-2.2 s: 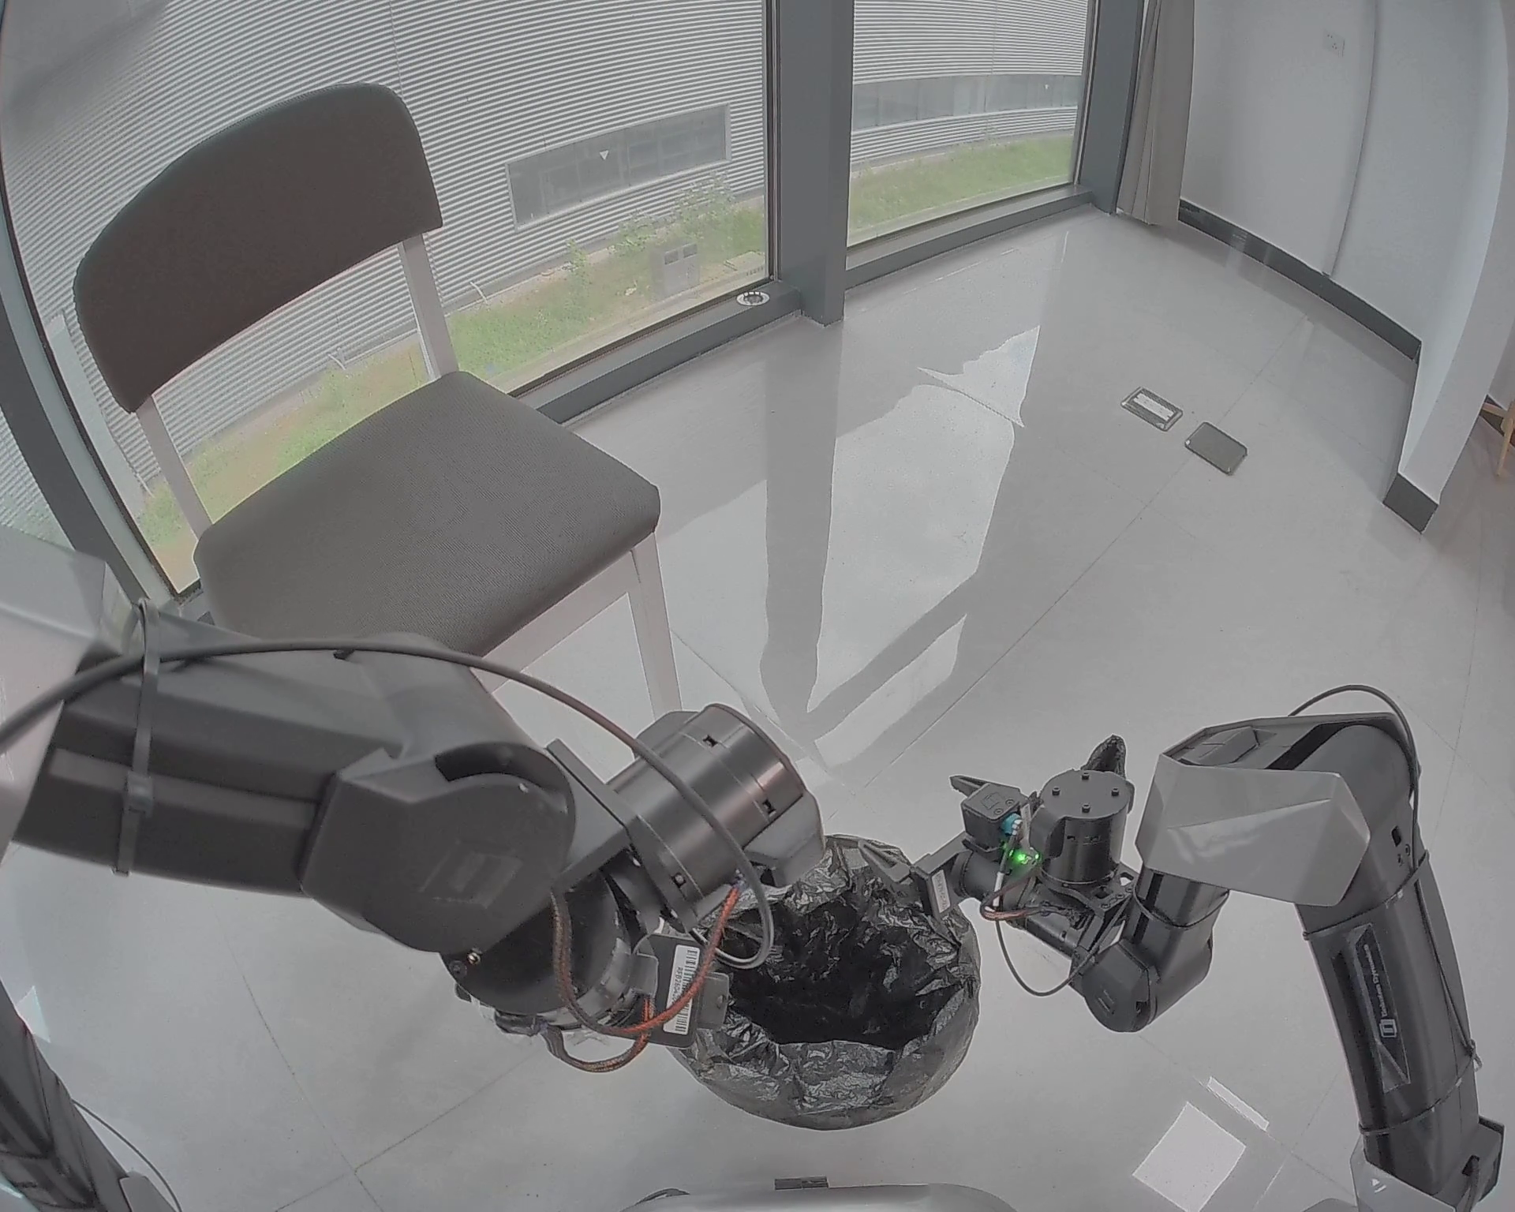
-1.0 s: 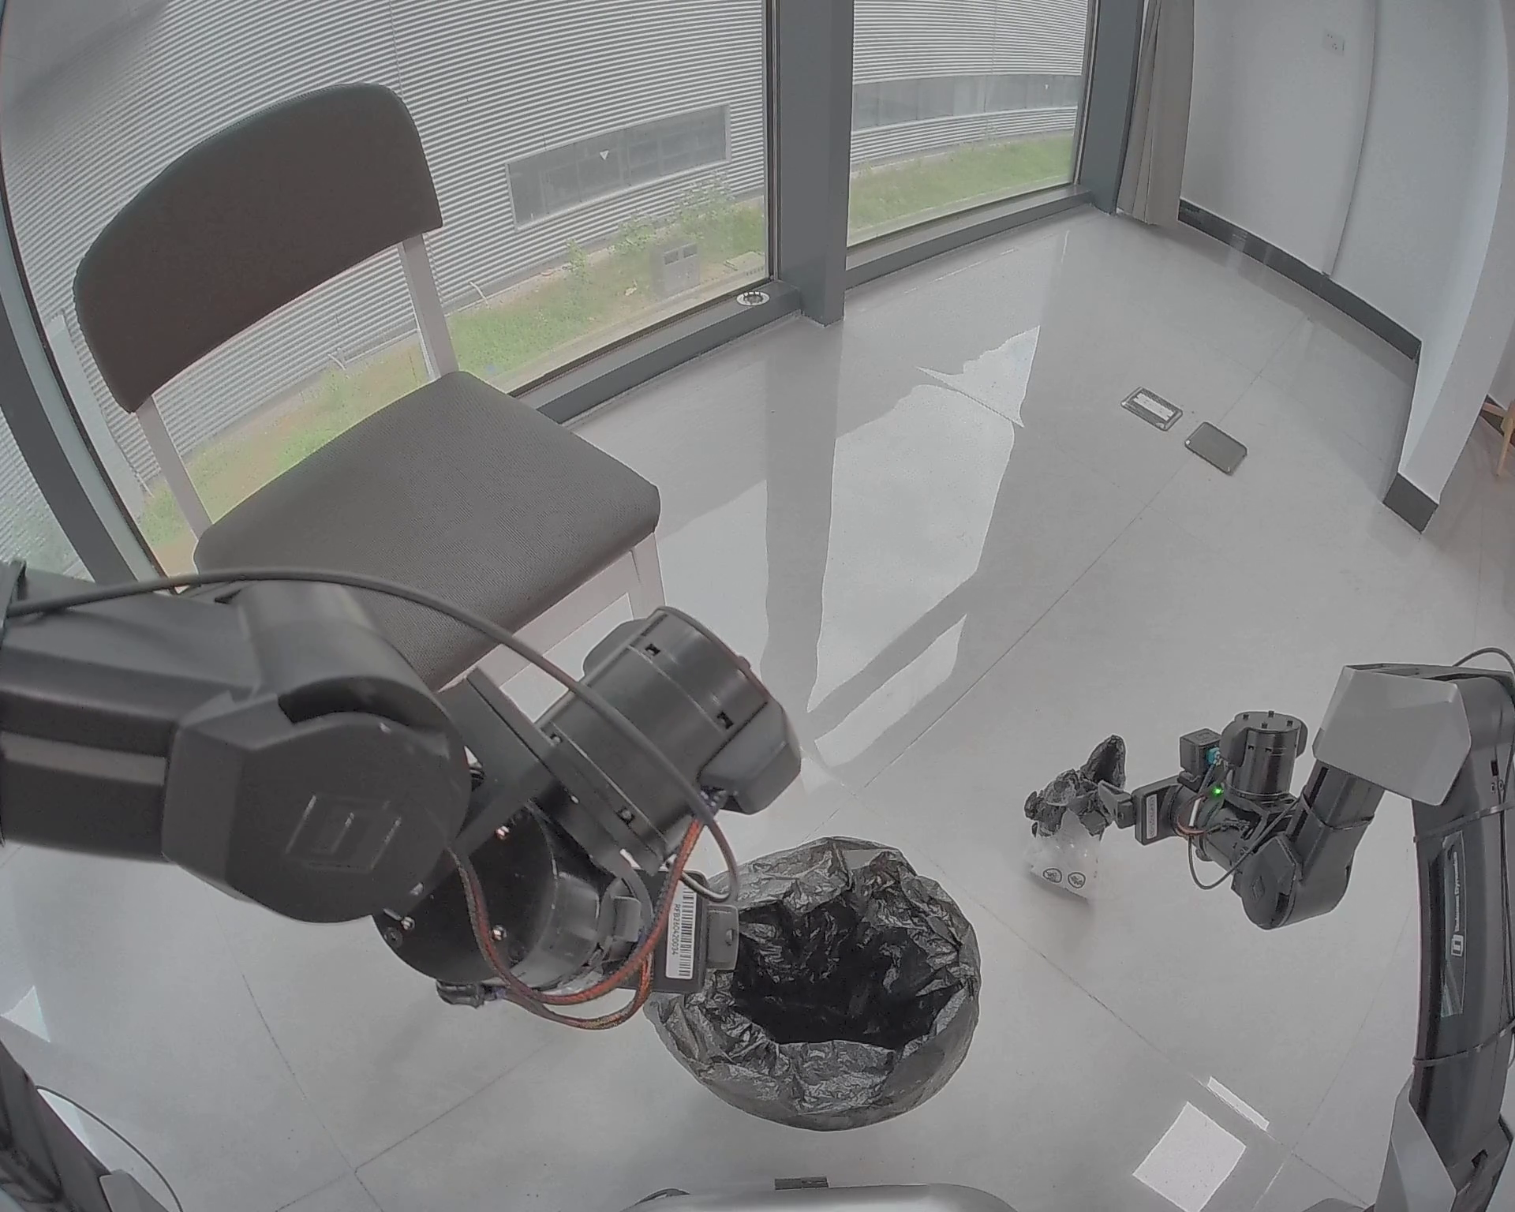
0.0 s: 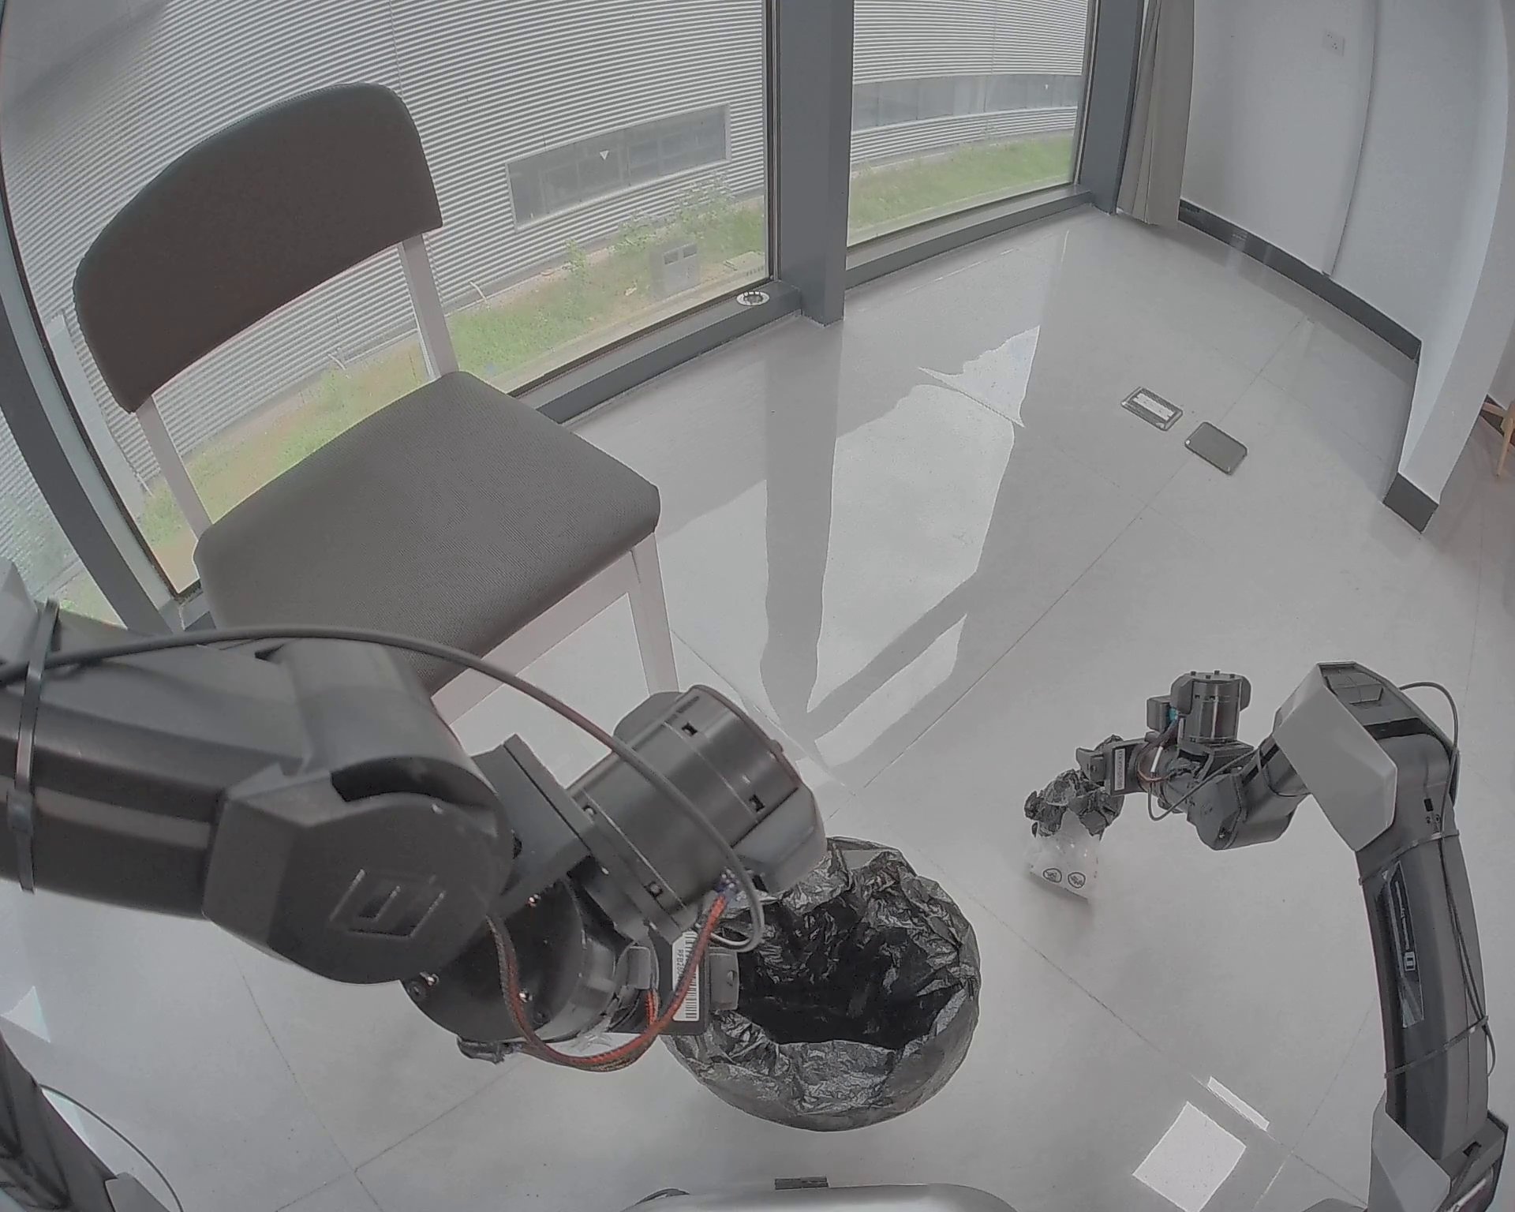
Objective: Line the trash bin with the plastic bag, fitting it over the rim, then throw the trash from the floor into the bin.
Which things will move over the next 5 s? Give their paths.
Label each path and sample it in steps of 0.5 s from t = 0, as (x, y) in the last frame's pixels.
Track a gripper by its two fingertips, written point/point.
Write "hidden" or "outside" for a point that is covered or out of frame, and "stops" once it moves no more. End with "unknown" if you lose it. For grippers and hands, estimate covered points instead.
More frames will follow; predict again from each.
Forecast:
crumpled black and clear plastic trash: (1072, 817) (1072, 817) (1072, 817) (1064, 806) (1053, 793) (1044, 715) (998, 686) (914, 818) (873, 923) (845, 966) (837, 995)
robot's left gripper: (513, 977)/(694, 993) (511, 980)/(692, 993) (511, 981)/(692, 995) (510, 984)/(691, 996) (506, 987)/(687, 999) (502, 981)/(684, 994) (468, 955)/(649, 962) (438, 930)/(617, 929) (419, 914)/(596, 907) stops
robot's right gripper: (1095, 744)/(1168, 736) (1079, 752)/(1151, 748) (1081, 758)/(1142, 756) (1098, 760)/(1102, 760) (1085, 741)/(1089, 741) (1089, 649)/(1093, 648) (1039, 598)/(1043, 596) (944, 744)/(949, 740) (895, 855)/(899, 850) (808, 869)/(812, 864) (752, 917)/(826, 835)

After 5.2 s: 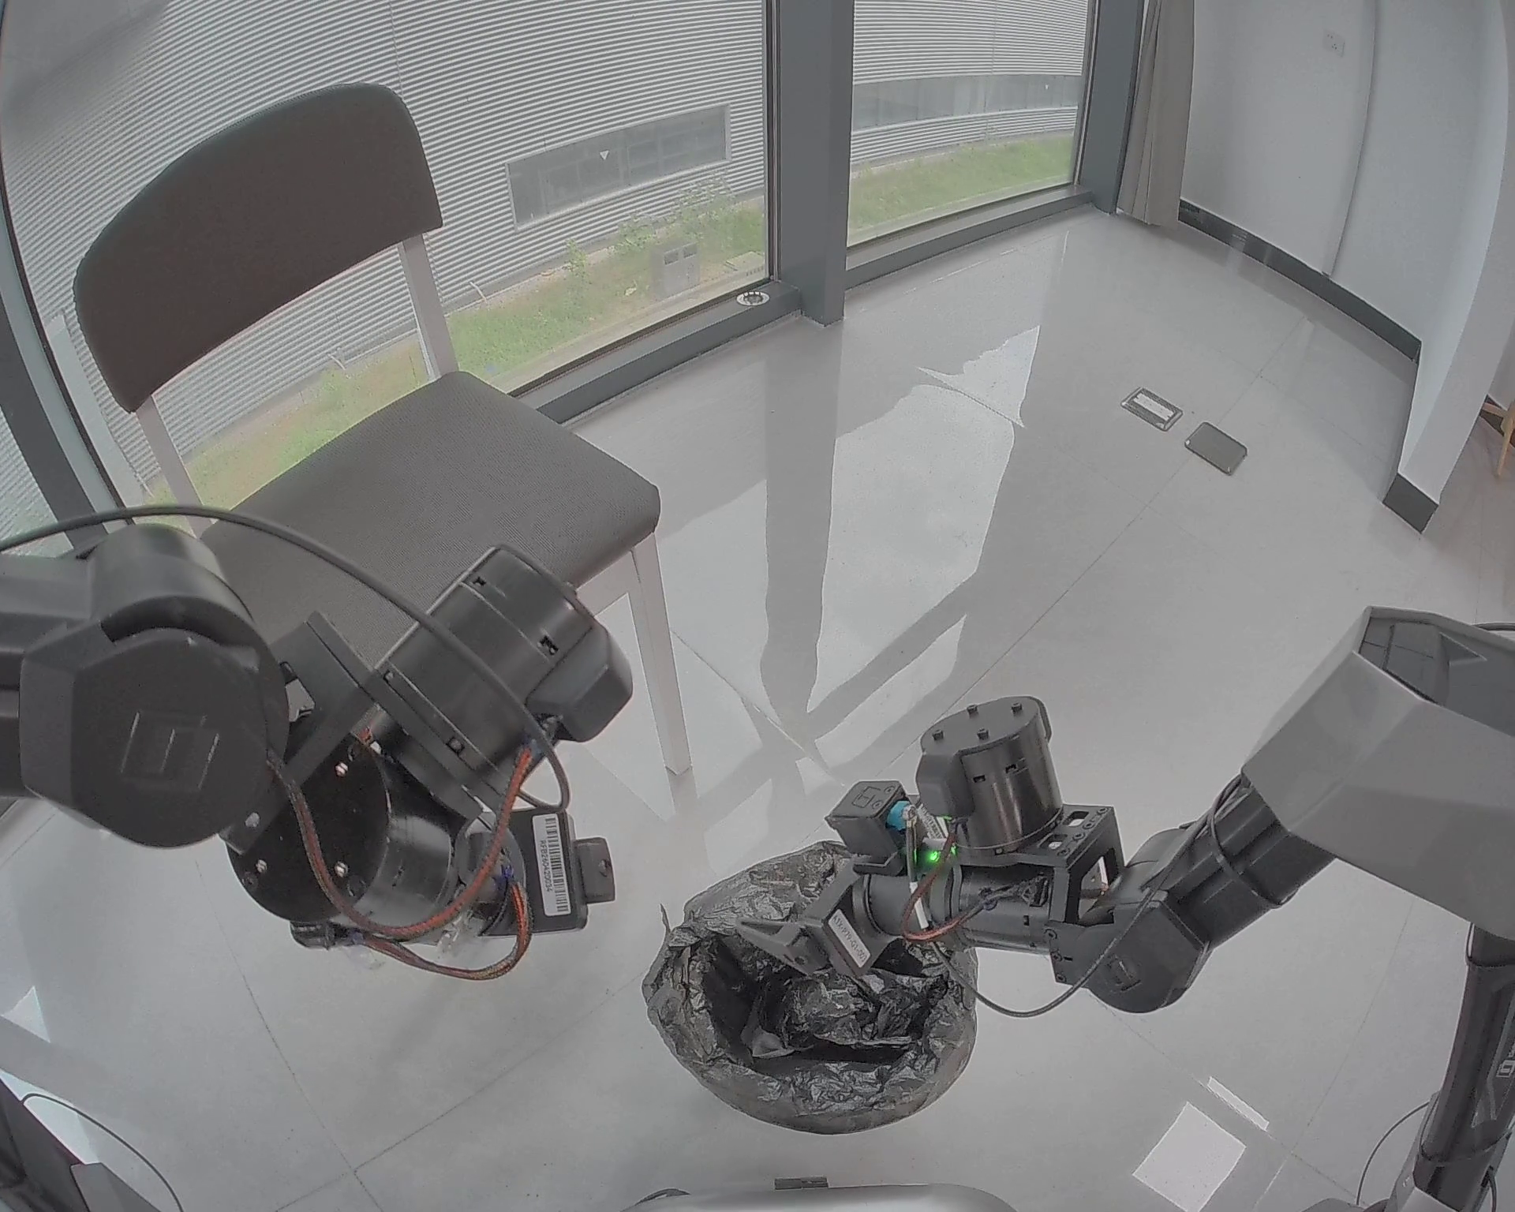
robot's left gripper: (409, 908)/(585, 898) (243, 770)/(389, 735) outside/(106, 658) outside outside outside outside outside outside/(31, 1166) (58, 1036)/(165, 1097) (45, 995)/(159, 1055)
robot's right gripper: (751, 901)/(840, 809) (906, 758)/(1013, 687) (1278, 689)/(1382, 629) outside outside outside (1449, 991)/outside (1437, 1001)/outside stops

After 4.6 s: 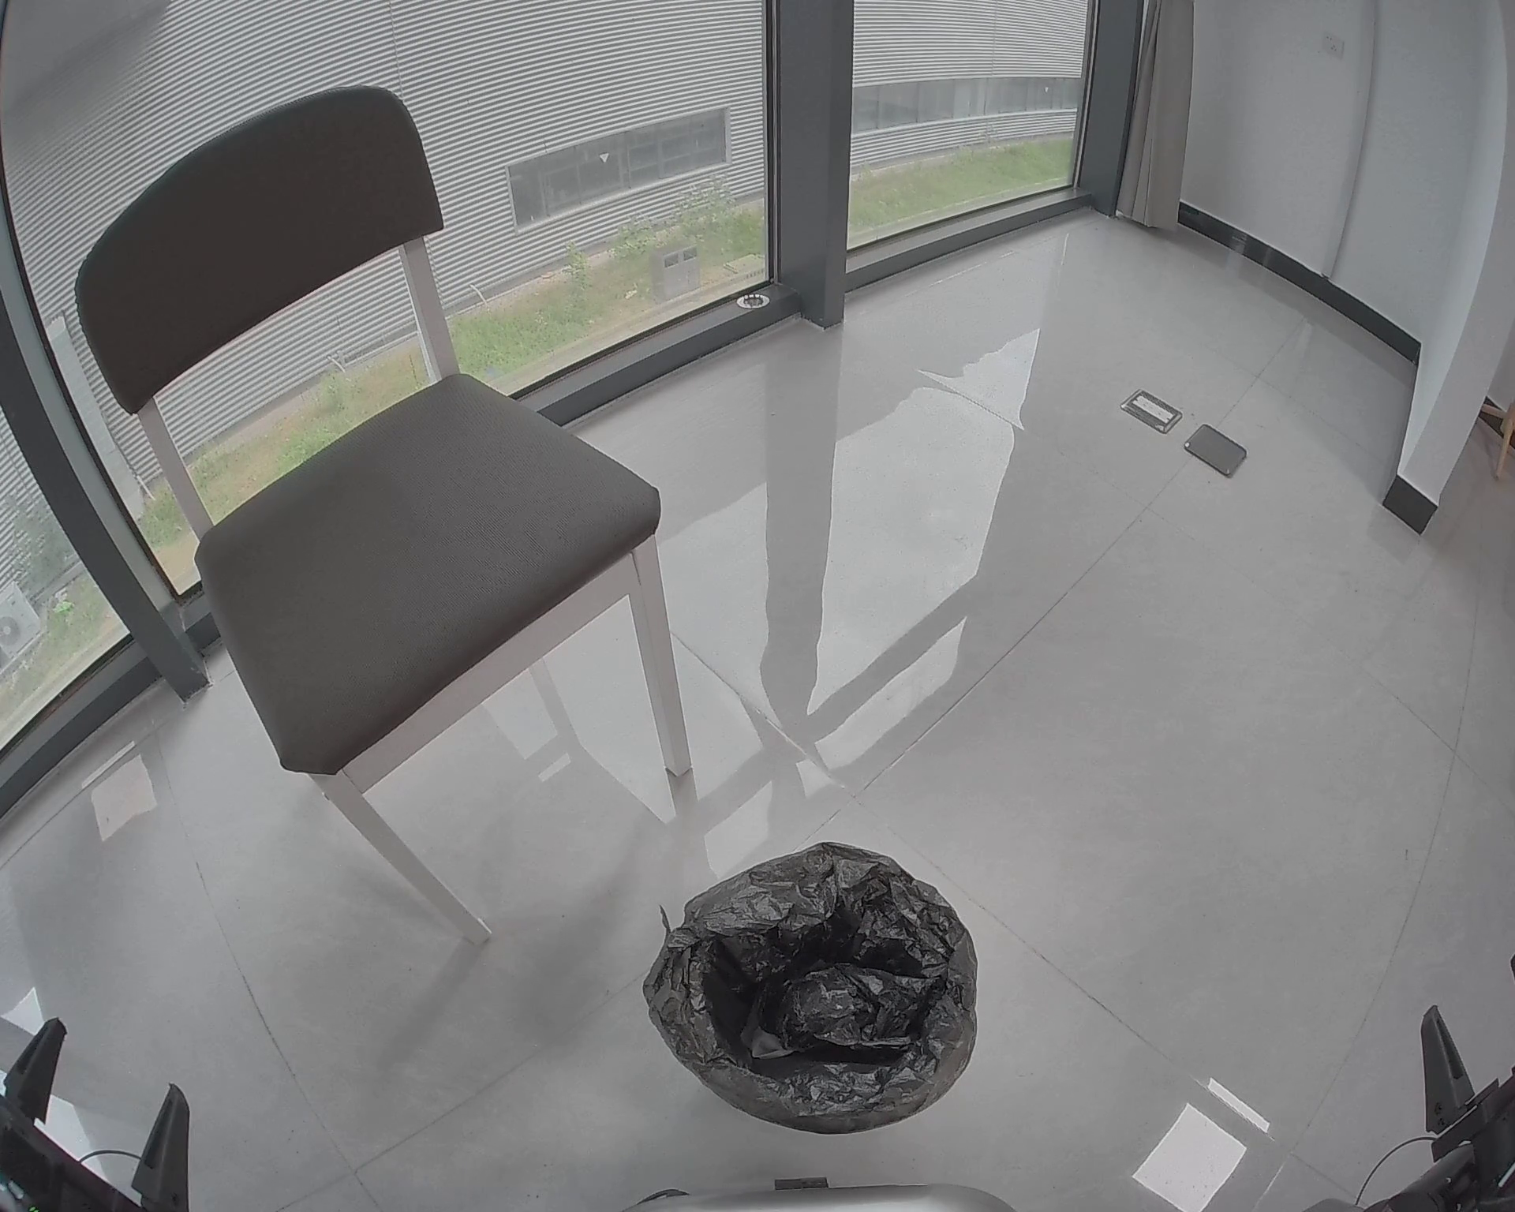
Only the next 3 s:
robot's left gripper: (65, 1032)/(180, 1102) (52, 1001)/(162, 1057) (86, 1025)/(198, 1088) stops

